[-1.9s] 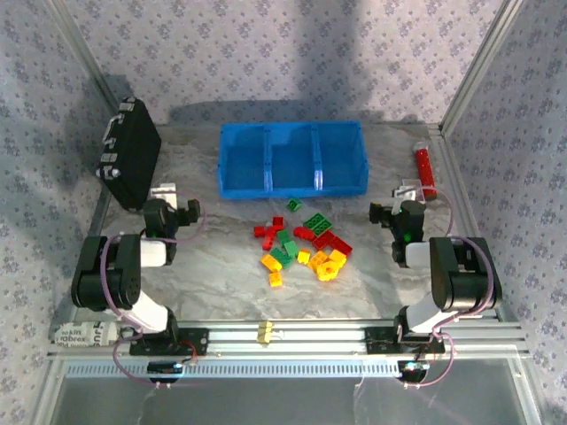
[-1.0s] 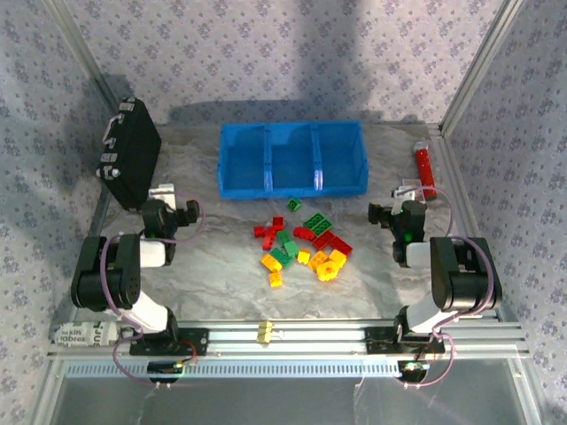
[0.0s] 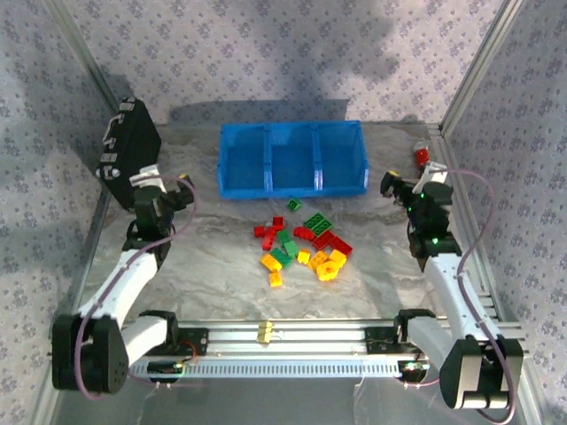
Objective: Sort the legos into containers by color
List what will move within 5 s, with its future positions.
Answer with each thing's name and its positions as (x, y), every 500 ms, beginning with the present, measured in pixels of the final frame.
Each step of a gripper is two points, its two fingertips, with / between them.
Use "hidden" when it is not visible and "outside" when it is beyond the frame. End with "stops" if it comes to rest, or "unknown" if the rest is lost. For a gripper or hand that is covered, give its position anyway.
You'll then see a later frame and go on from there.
small yellow square brick: (276, 280) (276, 280) (276, 280) hidden hidden hidden hidden hidden hidden hidden (249, 175)
robot's left gripper: (151, 188)/(183, 178) (217, 225)/(249, 227) (245, 263)/(271, 268) (254, 275)/(277, 276) (263, 279)/(285, 280) (264, 281)/(282, 282) (265, 281)/(278, 282) (268, 279)/(278, 280) (258, 237)/(267, 237) (237, 179)/(246, 178) (229, 148)/(254, 145)
robot's right gripper: (391, 174)/(423, 183) (363, 206)/(394, 214) (361, 216)/(391, 223) (357, 221)/(386, 228) (354, 225)/(384, 231) (353, 225)/(382, 231) stops

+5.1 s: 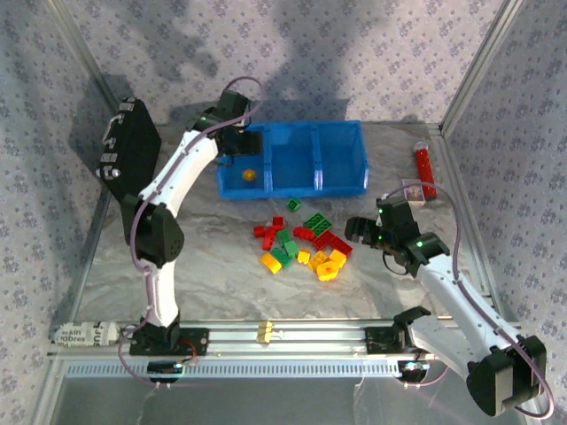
small yellow square brick: (249, 175) hidden (251, 164) stops
small red square brick: (277, 223) (277, 223) (277, 223) (277, 223) (278, 224) (278, 224) hidden hidden (285, 160) stops
robot's left gripper: (230, 150)/(255, 148) (209, 193)/(235, 191) (208, 245)/(231, 243) (202, 264)/(225, 261) (202, 267)/(224, 263) (201, 268)/(223, 263) (202, 267)/(224, 264) (209, 269)/(230, 267) (212, 266)/(232, 264) (212, 269)/(232, 267) (211, 271)/(230, 268)
robot's right gripper: (351, 228)/(379, 234) (332, 226)/(359, 228) (285, 222)/(305, 218) (270, 223)/(287, 220) (270, 222)/(286, 219) (276, 224)/(286, 222) (281, 189)/(291, 188) (283, 172)/(311, 168) (284, 216)/(304, 210) (283, 243)/(300, 237) (285, 248)/(300, 243)

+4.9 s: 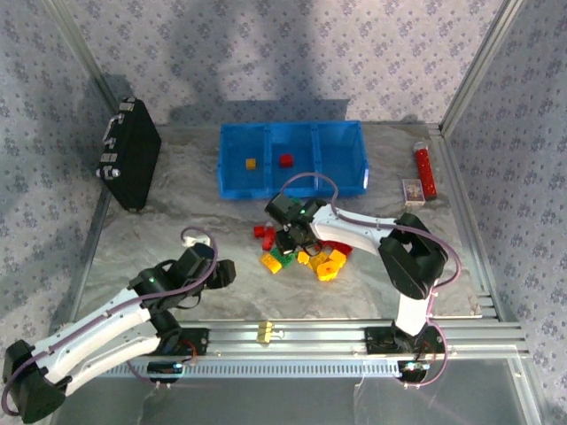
robot's left gripper: (211, 270)/(231, 268) (211, 271)/(230, 268) (211, 271)/(230, 268) (211, 272)/(231, 270) (215, 270)/(234, 268) (217, 267)/(237, 266) (233, 265)/(252, 265) (254, 262)/(276, 265) (259, 265)/(282, 273) (257, 259)/(280, 270) (261, 257)/(283, 270)
robot's right gripper: (285, 248)/(300, 243) (286, 250)/(299, 245) (290, 247)/(300, 244) (336, 197)/(346, 198) (342, 152)/(355, 154) (333, 163)/(359, 166) (336, 191)/(361, 193) (337, 216)/(362, 217) (343, 224)/(368, 227) (346, 225)/(370, 228) (348, 226)/(372, 230)

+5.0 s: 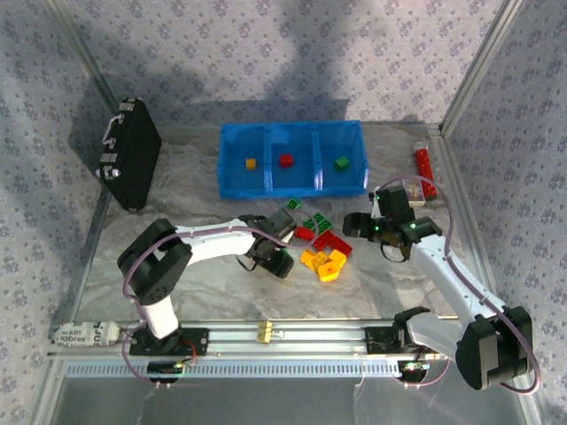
robot's left gripper: (261, 257)/(283, 270) (262, 258)/(280, 270) (262, 255)/(279, 266) (231, 215)/(252, 219) (229, 171)/(249, 172) (236, 159)/(256, 161) (228, 161)/(255, 162) (229, 188)/(256, 191) (220, 227)/(245, 228) (217, 239)/(242, 237) (216, 239)/(240, 238)
robot's right gripper: (348, 226)/(372, 230) (351, 226)/(375, 231) (352, 226)/(375, 230) (352, 225)/(375, 230) (352, 227)/(375, 232) (352, 227)/(375, 232) (351, 230)/(374, 235) (337, 247)/(359, 247) (323, 265)/(347, 261) (321, 275)/(345, 269) (317, 277)/(340, 270)

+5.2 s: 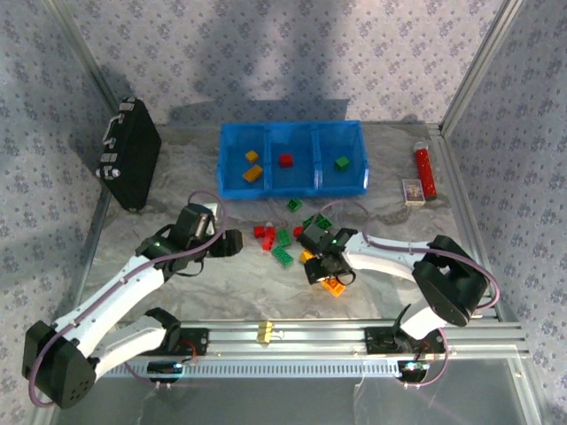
long yellow brick: (252, 174) (252, 174) (252, 174) (252, 174) (252, 174) (252, 174) (252, 174) (251, 171) (239, 157) (236, 153) (236, 153)
rounded yellow brick: (333, 285) (333, 285) (334, 286) (336, 288) (332, 285) (308, 257) (267, 204) (252, 182) (237, 182) stops
robot's left gripper: (214, 241)/(238, 239) (212, 244)/(236, 242) (210, 246)/(235, 244) (208, 248)/(232, 246) (208, 248)/(232, 246) (204, 249)/(229, 247) (202, 256)/(225, 253) (205, 258)/(227, 255) (212, 259)/(233, 256) (227, 258)/(249, 256) (230, 252)/(251, 250)
robot's right gripper: (315, 275)/(336, 269) (318, 277)/(340, 270) (325, 283)/(344, 277) (327, 285)/(343, 281) (329, 287)/(341, 283) (292, 248)/(302, 244) (257, 198)/(266, 194) (235, 158)/(256, 153) (250, 177)/(279, 167) (281, 217)/(303, 207) (277, 262)/(297, 251)

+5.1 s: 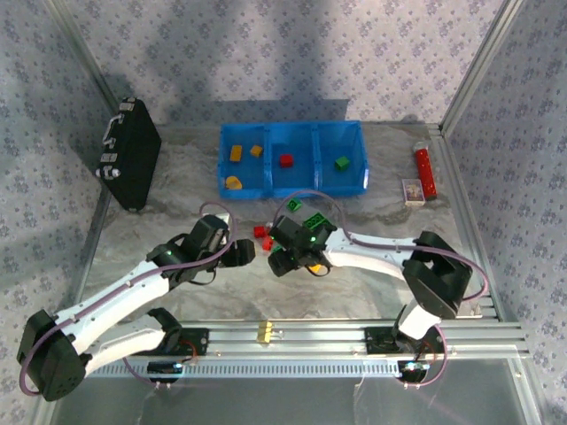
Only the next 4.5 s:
long green brick: (282, 256) hidden hidden hidden (335, 165) (334, 168) (332, 173) stops
robot's left gripper: (230, 252)/(251, 249) (226, 250)/(248, 247) (224, 250)/(246, 247) (225, 251)/(246, 248) (233, 253)/(255, 253) (233, 254)/(255, 255) (246, 246)/(268, 248) (255, 242)/(272, 244) (263, 241)/(277, 243) (268, 241)/(271, 242)
robot's right gripper: (277, 264)/(297, 253) (272, 264)/(289, 254) (276, 262)/(284, 258) (294, 222)/(303, 219) (331, 170)/(340, 170) (318, 162)/(346, 162) (328, 201)/(356, 200) (336, 220)/(364, 220) (338, 224)/(365, 224) (342, 227)/(368, 228)

